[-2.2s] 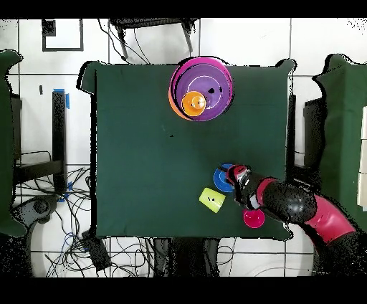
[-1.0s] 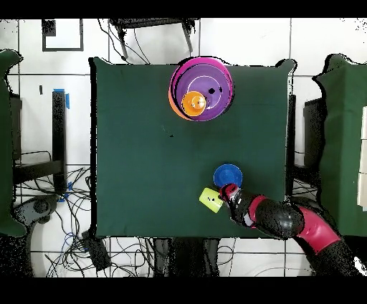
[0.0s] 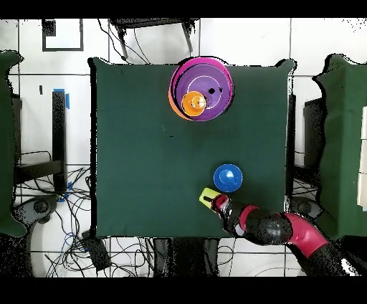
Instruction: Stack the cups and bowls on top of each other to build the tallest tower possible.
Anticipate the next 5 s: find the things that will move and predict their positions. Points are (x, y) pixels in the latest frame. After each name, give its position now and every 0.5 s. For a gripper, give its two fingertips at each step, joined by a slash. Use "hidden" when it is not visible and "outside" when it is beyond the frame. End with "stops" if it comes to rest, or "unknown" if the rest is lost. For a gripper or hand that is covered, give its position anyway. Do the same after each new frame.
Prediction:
lime green cup: (212, 200) (212, 200) (212, 200) (212, 200) (212, 200) (212, 202) (213, 208) (216, 210) (218, 211) stops
gripper: (207, 198)/(212, 205) (204, 200)/(209, 207) (210, 201)/(215, 208) (215, 201)/(220, 208) (214, 200)/(219, 207) (216, 199)/(221, 206) (219, 199)/(224, 206) (220, 198)/(225, 205) (221, 198)/(226, 205) (225, 196)/(230, 203) (224, 190)/(229, 197)

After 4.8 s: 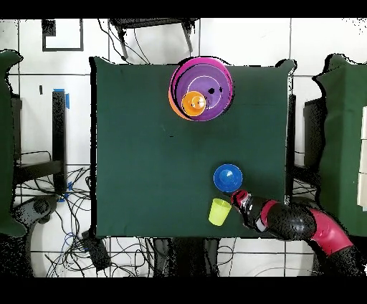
gripper: (226, 193)/(231, 201) (219, 186)/(224, 192) (211, 188)/(218, 192) (216, 185)/(222, 188) (215, 181)/(220, 185) (209, 183)/(215, 187) (209, 186)/(214, 190) (211, 187)/(216, 191) (211, 191)/(217, 194) (211, 201)/(217, 203) (211, 202)/(214, 203)

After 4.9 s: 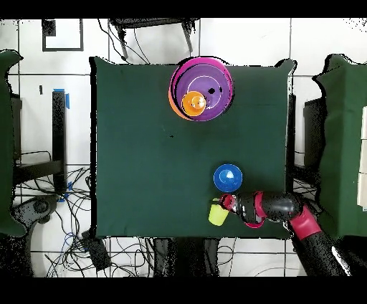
lime green cup: (219, 212) (215, 213) (217, 213) (231, 214) (231, 212) (224, 196) (220, 172) (198, 145) (192, 116) (200, 83) (210, 62)
gripper: (210, 202)/(214, 203) (212, 203)/(212, 203) (214, 204)/(214, 204) (230, 208)/(230, 208) (230, 205)/(230, 205) (224, 188)/(224, 188) (220, 166)/(220, 166) (196, 144)/(196, 144) (181, 107)/(181, 107) (187, 74)/(187, 74) (202, 55)/(202, 55)

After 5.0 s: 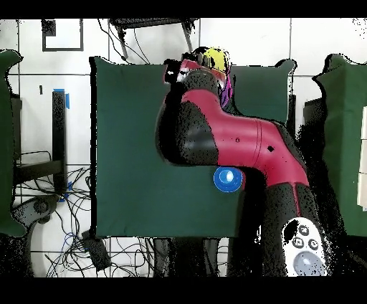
lime green cup: (212, 60) (216, 60) (220, 62) (223, 65) (214, 65) (212, 64) (213, 64) (209, 66) (207, 69) (203, 74) (198, 79)
gripper: (203, 54)/(203, 54) (208, 53)/(208, 53) (212, 55)/(212, 55) (215, 59)/(215, 59) (206, 59)/(206, 59) (204, 57)/(204, 57) (206, 56)/(206, 56) (200, 58)/(200, 58) (198, 59)/(198, 59) (196, 65)/(196, 65) (189, 71)/(189, 71)

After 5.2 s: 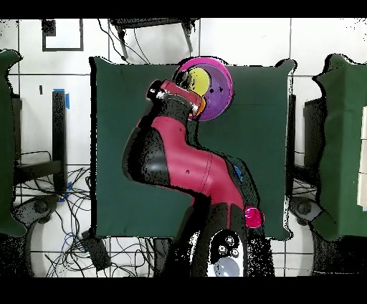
lime green cup: (196, 80) (203, 84) (209, 86) (207, 87) (196, 91) (194, 97) (193, 101) (199, 99) stops
gripper: (188, 73)/(188, 73) (200, 76)/(200, 76) (204, 77)/(204, 77) (200, 79)/(200, 79) (189, 83)/(189, 83) (185, 92)/(185, 92) (190, 91)/(190, 91) (197, 89)/(197, 89) stops

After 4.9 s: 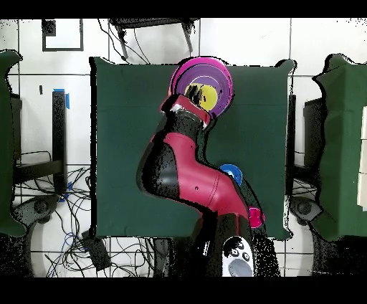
lime green cup: (201, 97) (200, 98) (197, 101) (194, 104) (194, 105) (194, 107) (193, 109) (190, 112) stops
gripper: (199, 88)/(199, 88) (200, 89)/(200, 89) (194, 93)/(194, 93) (192, 95)/(192, 95) (191, 97)/(191, 97) (189, 100)/(189, 100) (189, 101)/(189, 101) (183, 98)/(194, 106) (186, 98)/(197, 106) stops

